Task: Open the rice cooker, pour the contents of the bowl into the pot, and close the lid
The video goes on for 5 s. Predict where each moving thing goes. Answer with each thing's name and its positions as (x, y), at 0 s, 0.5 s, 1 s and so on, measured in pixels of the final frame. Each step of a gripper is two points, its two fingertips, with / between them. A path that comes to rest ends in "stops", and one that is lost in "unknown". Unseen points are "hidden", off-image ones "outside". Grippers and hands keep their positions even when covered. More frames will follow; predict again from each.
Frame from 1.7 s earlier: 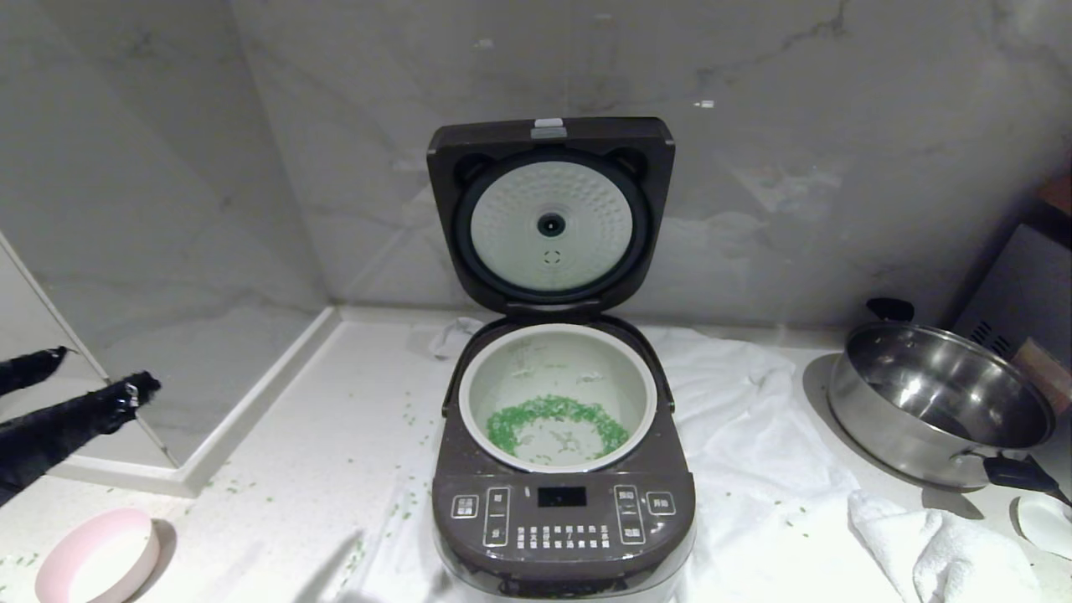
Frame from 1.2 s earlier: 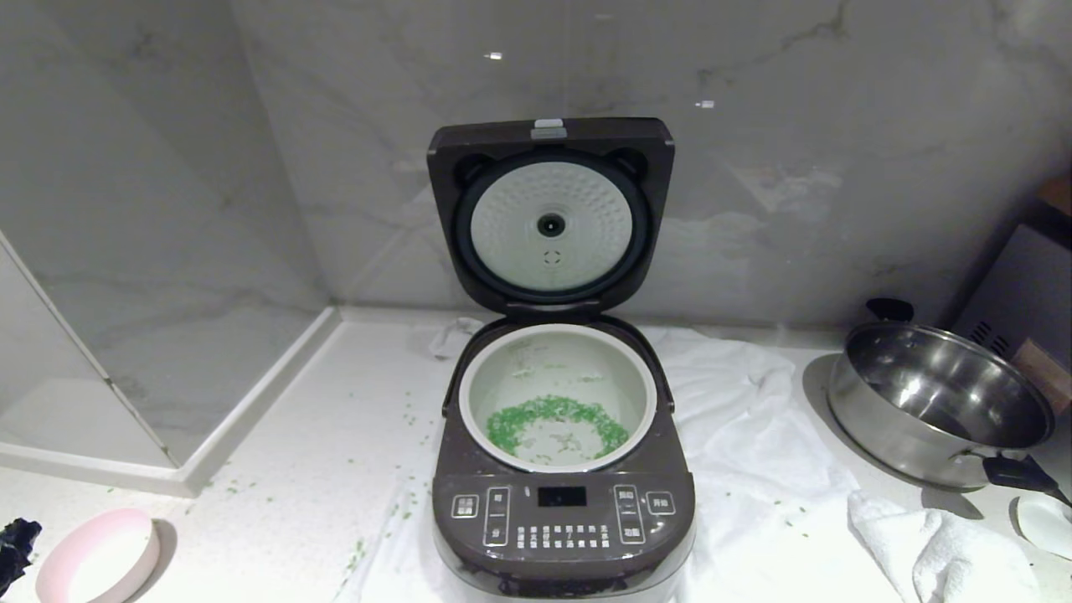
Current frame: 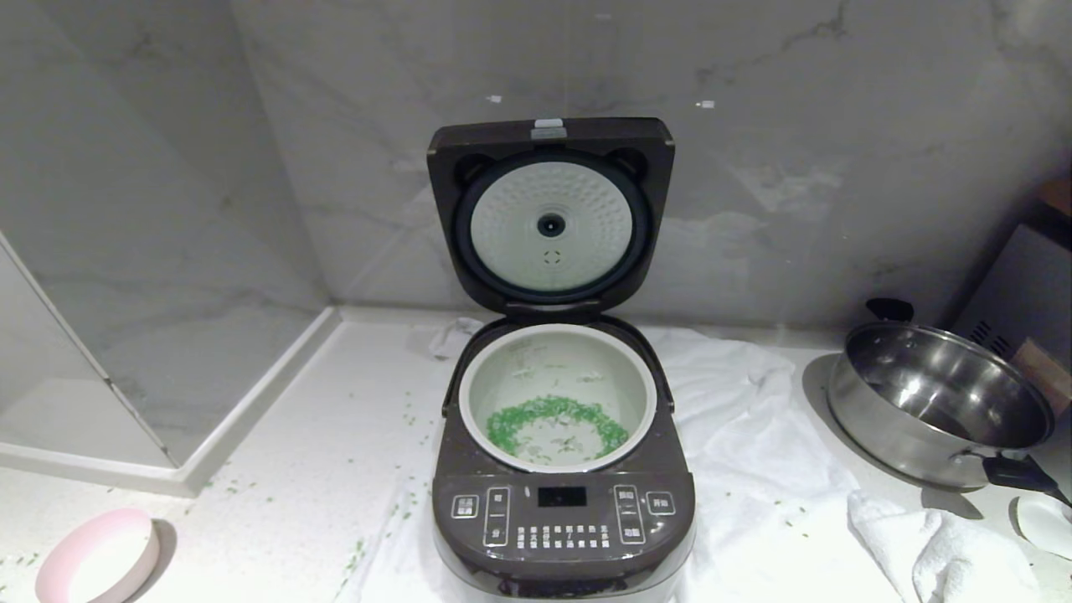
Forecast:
pink bowl: (97, 561) (122, 527) (180, 490) (267, 451) (442, 402) (557, 391) (565, 404) (566, 418) stops
chrome faucet handle: hidden hidden hidden hidden (80, 394) (245, 337) (247, 343) (237, 353) stops
robot's left gripper: outside outside outside outside outside outside outside outside outside outside outside/(4, 434)

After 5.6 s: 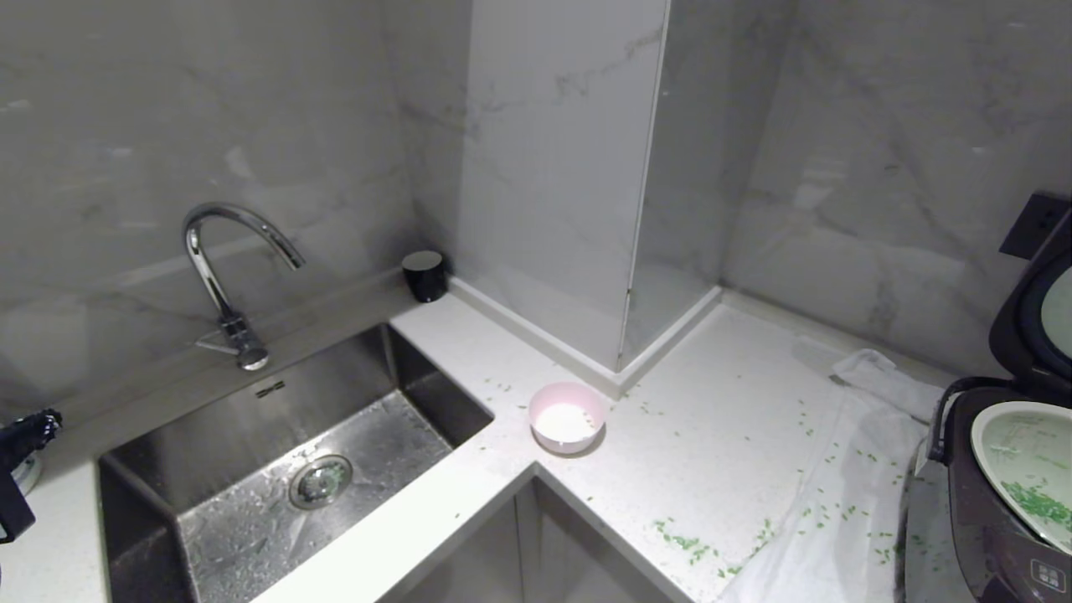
robot's left gripper: (43, 419)/(48, 418) (139, 398)/(143, 396) (204, 372)/(207, 370) (191, 359)/(193, 358) (191, 350)/(193, 349) (198, 353)/(218, 344) (177, 352)/(226, 327) (173, 353)/(231, 322) (172, 355)/(234, 322) (186, 350)/(217, 333) (196, 340)/(203, 336)

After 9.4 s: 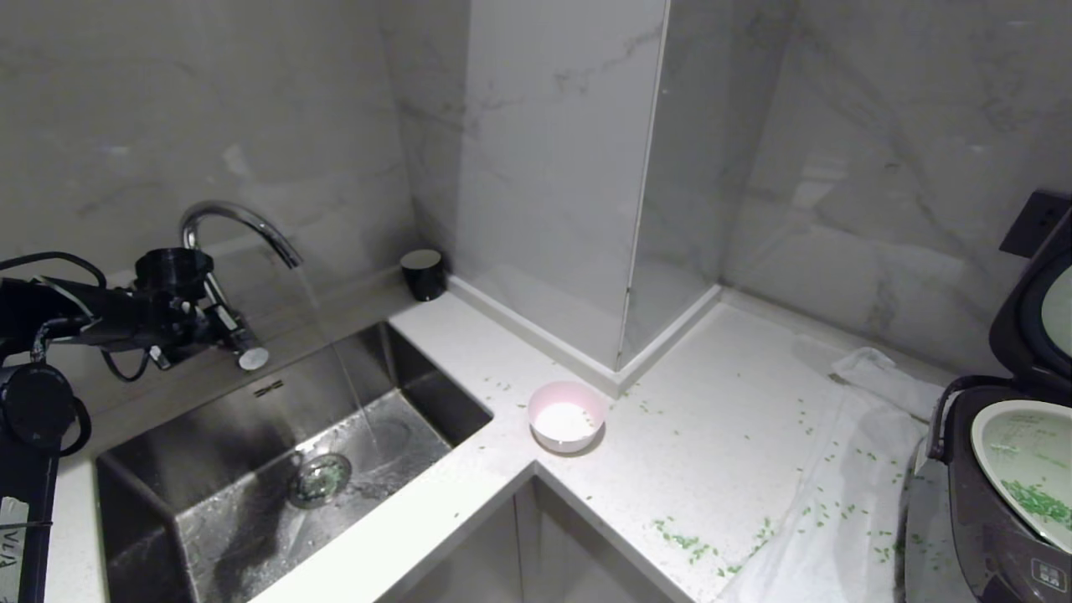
robot's left gripper: (195, 342)/(201, 339) (194, 343)/(201, 339) (186, 346)/(208, 334) (174, 355)/(224, 328) (216, 403)/(280, 369) (303, 416)/(375, 386) (389, 386)/(462, 366) (485, 386)/(554, 375) (497, 403)/(564, 394) (505, 424)/(571, 418) (513, 432)/(560, 428)

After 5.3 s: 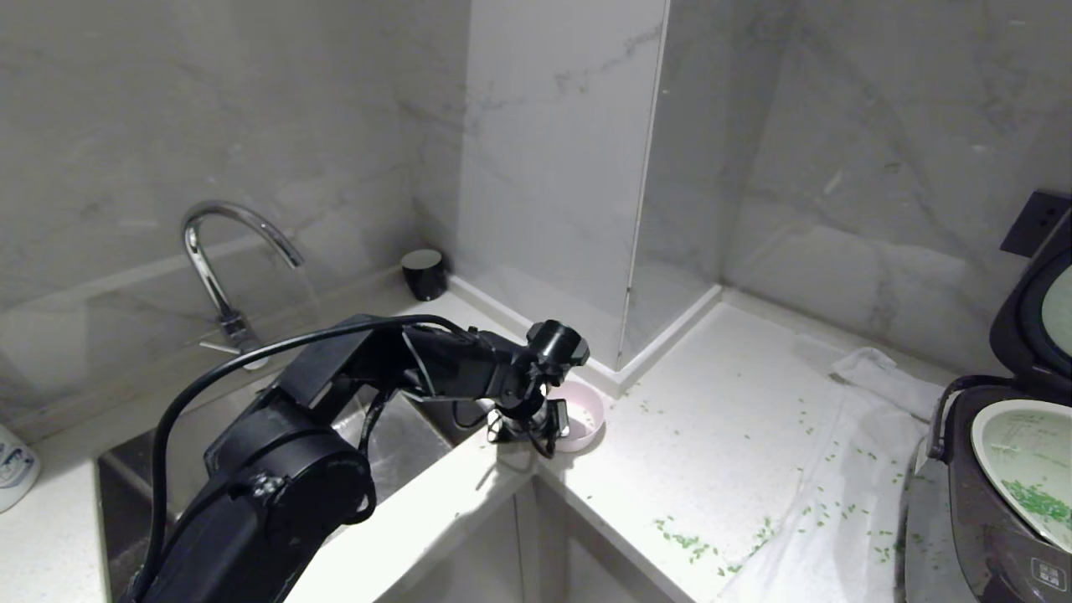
pink bowl: (565, 417) (568, 427) (555, 423) (531, 410) (457, 385) (399, 370) (354, 353) (334, 342) stops
robot's left gripper: (522, 432)/(550, 430) (534, 432)/(537, 432) (529, 429)/(532, 428) (494, 409)/(496, 408) (423, 389)/(425, 388) (361, 379)/(363, 378) (316, 359)/(317, 358) (301, 356)/(302, 354) stops

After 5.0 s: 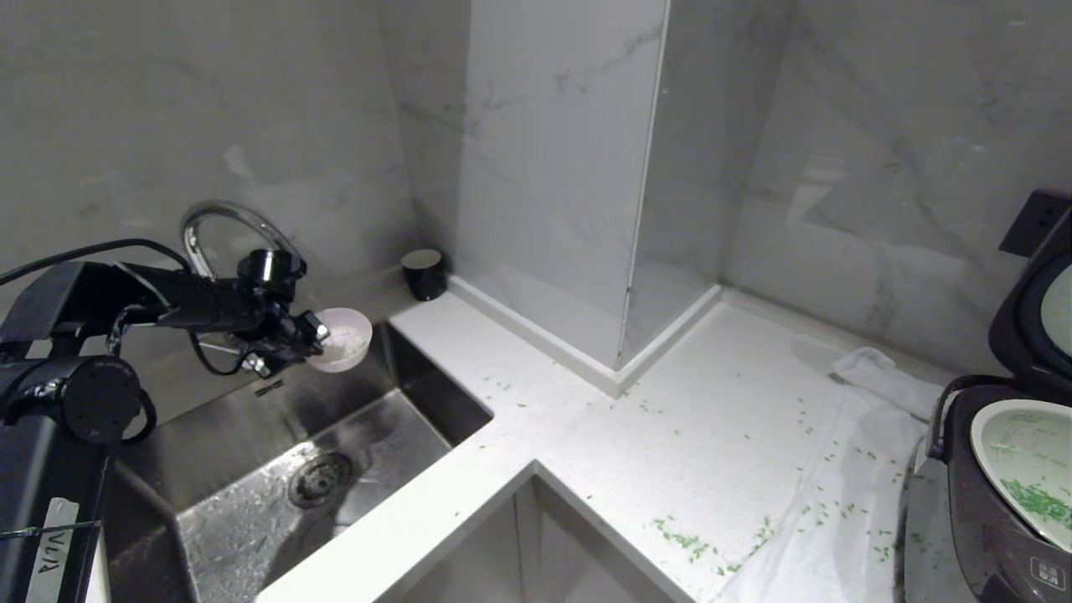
pink bowl: (337, 340) (338, 343) (338, 360) (351, 382) (353, 373) (347, 370) (332, 367) (367, 381) (413, 380) (481, 393) (531, 399)
robot's left gripper: (305, 353)/(307, 352) (305, 356)/(307, 354) (305, 374)/(307, 373) (321, 394)/(322, 393) (323, 387)/(325, 386) (317, 382)/(318, 381) (300, 379)/(302, 378) (336, 394)/(338, 393) (382, 389)/(384, 388) (451, 398)/(453, 397) (502, 401)/(504, 400)

